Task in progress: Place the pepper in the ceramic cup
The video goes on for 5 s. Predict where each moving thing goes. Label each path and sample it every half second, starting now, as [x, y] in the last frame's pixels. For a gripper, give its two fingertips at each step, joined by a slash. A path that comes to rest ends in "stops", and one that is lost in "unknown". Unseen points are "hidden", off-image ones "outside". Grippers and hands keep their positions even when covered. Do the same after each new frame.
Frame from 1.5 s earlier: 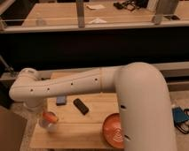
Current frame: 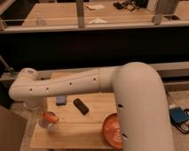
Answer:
robot's right gripper: [44, 114]/[41, 119] [44, 115]/[41, 119] [44, 115]/[41, 119] [44, 114]/[41, 120] [44, 114]/[41, 120] [44, 114]/[41, 120] [45, 114]/[41, 120] [45, 114]/[41, 121] [46, 112]/[40, 124] [47, 111]/[39, 126] [47, 110]/[39, 127]

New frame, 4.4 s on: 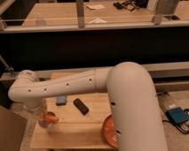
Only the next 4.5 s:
orange pepper: [50, 118] [51, 114] [50, 115] stops
robot's right gripper: [46, 111]/[40, 125] [47, 109]/[38, 127] [47, 109]/[38, 128] [48, 107]/[37, 130] stops

